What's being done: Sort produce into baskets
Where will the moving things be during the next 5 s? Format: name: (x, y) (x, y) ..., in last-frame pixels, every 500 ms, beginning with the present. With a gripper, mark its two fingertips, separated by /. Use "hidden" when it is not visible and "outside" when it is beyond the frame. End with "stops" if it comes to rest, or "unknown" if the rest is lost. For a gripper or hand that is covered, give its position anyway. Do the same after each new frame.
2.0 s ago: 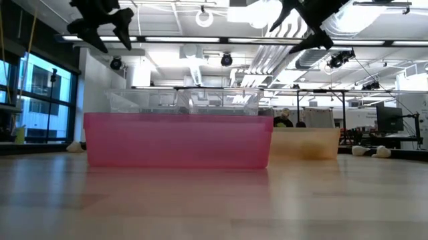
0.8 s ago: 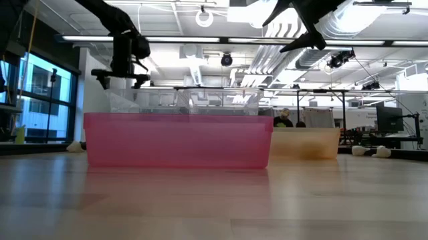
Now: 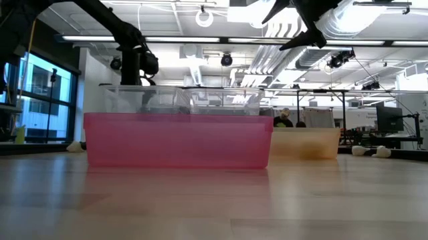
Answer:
pink plastic bin: (178, 141) (179, 140) (179, 140) (179, 140) (181, 140) (186, 140) stops
clear plastic container: (145, 102) (144, 100) (144, 100) (143, 100) (140, 97) (135, 92) stops
robot's left gripper: (116, 114)/(141, 115) (116, 115)/(141, 115) (112, 124)/(137, 124) (115, 129)/(139, 128) (108, 126)/(133, 126) (116, 127)/(139, 127) (115, 128)/(136, 128) (114, 137)/(134, 138) (113, 139)/(132, 141) (110, 142)/(129, 145) (110, 142)/(122, 145)

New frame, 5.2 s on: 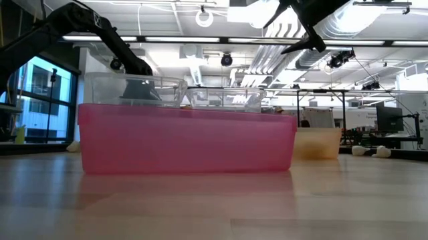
orange round produce: hidden hidden hidden (263, 57) (272, 73) hidden hidden hidden hidden hidden hidden
robot's left gripper: (108, 140)/(117, 141) (137, 94)/(147, 93) (217, 67)/(224, 59) (266, 72)/(274, 64) (267, 81)/(277, 75) (263, 81)/(280, 70) (219, 66)/(234, 55) (163, 52)/(182, 26) (140, 2)/(140, 0) (105, 42)/(105, 42) (124, 82)/(124, 82)
robot's right gripper: (265, 30)/(281, 53) (264, 29)/(280, 53) outside/(276, 19) outside outside/(287, 4) outside/(287, 4) outside/(286, 10) outside/(288, 20) outside outside (257, 7)/(258, 8)

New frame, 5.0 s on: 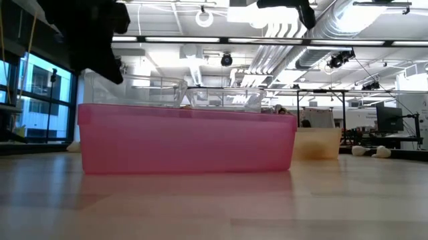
robot's left gripper: (124, 82)/(124, 82) (127, 102)/(127, 102) (107, 82)/(107, 82) outside outside outside outside outside outside outside outside
robot's right gripper: (257, 7)/(258, 8) (257, 7)/(257, 7) (257, 7)/(257, 7) (257, 8)/(257, 8) (259, 11)/(259, 11) (260, 14)/(260, 14) (260, 11)/(260, 11) (262, 15)/(262, 15) stops

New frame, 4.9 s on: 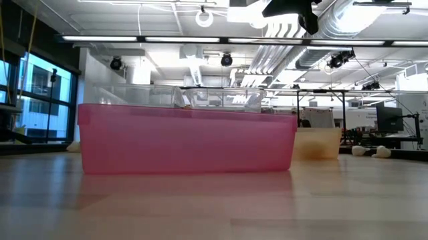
yellow produce: hidden hidden (100, 2) (241, 38) (281, 57) (290, 120) (291, 149) stops
robot's left gripper: outside outside (114, 11)/outside (245, 44)/(252, 31) (283, 58)/(289, 49) (280, 71)/(293, 57) (238, 31)/(247, 13) (184, 24)/outside (73, 19)/outside outside outside
robot's right gripper: (263, 16)/(263, 16) (263, 16)/(263, 16) outside outside outside outside outside outside outside/(269, 4) outside/(269, 15) outside/(268, 24)

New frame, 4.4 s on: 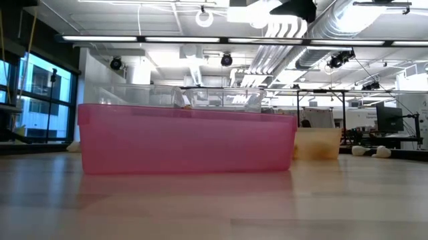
dark red round produce: hidden hidden hidden hidden (157, 24) (205, 58) (219, 80) (221, 97) hidden hidden hidden
robot's left gripper: outside outside outside outside (154, 24)/(157, 22) (213, 61)/(225, 53) (222, 90)/(236, 81) (221, 90)/(237, 78) (222, 45)/(235, 25) (175, 2)/outside (176, 5)/outside
robot's right gripper: outside/(269, 13) outside/(269, 22) (257, 3)/(265, 30) outside/(265, 27) outside outside/(277, 4) outside/(279, 7) outside/(279, 7) outside outside/(387, 28) outside

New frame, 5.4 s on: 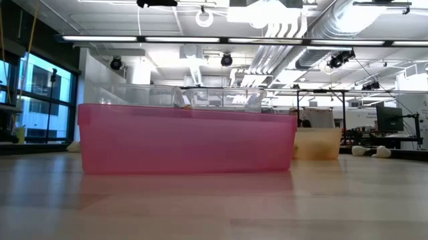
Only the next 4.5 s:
tan tapered produce: hidden hidden hidden (309, 69) (221, 76) hidden hidden hidden hidden hidden
robot's left gripper: (177, 5)/outside (177, 5)/outside outside outside outside outside (115, 24)/outside outside outside outside
robot's right gripper: outside outside outside (292, 69)/(295, 76) (216, 79)/(220, 91) (228, 53)/(231, 69) (308, 76)/(315, 88) (325, 84)/(323, 101) (324, 80)/(321, 101) (316, 78)/(316, 98)

